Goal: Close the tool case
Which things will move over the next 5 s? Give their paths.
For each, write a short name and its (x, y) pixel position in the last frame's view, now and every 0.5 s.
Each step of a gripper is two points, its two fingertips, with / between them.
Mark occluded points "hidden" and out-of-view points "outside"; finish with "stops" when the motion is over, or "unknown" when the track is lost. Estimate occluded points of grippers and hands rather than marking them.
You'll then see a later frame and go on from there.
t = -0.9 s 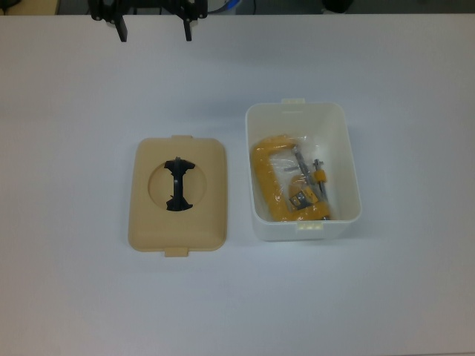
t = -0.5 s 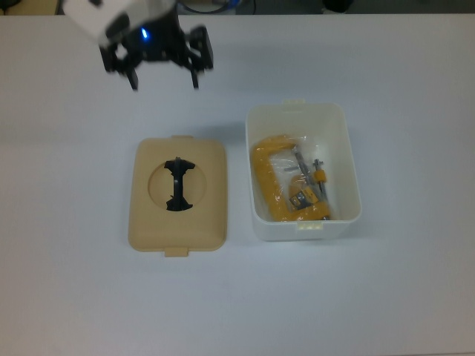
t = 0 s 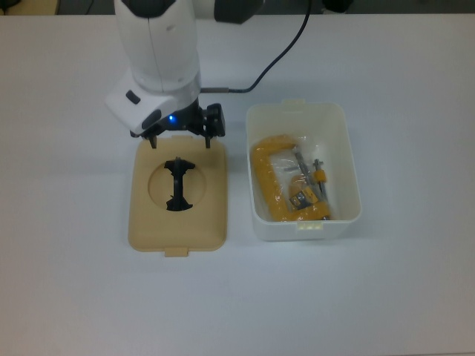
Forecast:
tan lid with black handle: (178, 195) (178, 195) (178, 195) (178, 195) (173, 194) (168, 168) (180, 155) (225, 149) (270, 145) (296, 142) (296, 149)
gripper: (158, 143)/(207, 143) (154, 164)/(200, 164) (160, 170)/(194, 171) (173, 173)/(183, 173) (173, 173)/(178, 173) (164, 137)/(169, 137) (169, 119)/(176, 119) (233, 115)/(240, 115) (273, 110)/(279, 110) (298, 109)/(304, 109) (297, 117)/(303, 117)

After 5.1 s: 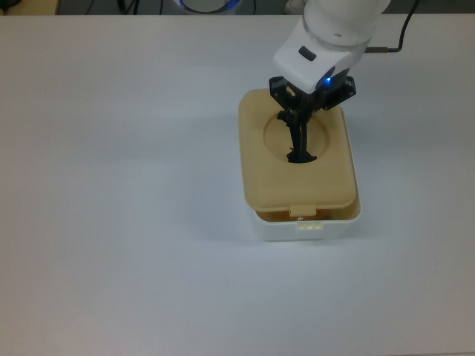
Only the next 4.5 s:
tan lid with black handle: (296, 151) (299, 161) (301, 155) stops
gripper: (298, 119)/(304, 119) (300, 129)/(306, 129) (301, 135)/(308, 135) (294, 139)/(324, 140) (282, 123)/(332, 126) (254, 88)/(307, 92) (191, 59)/(247, 63) (132, 58)/(188, 62) (127, 49)/(184, 55) (116, 23)/(175, 30)

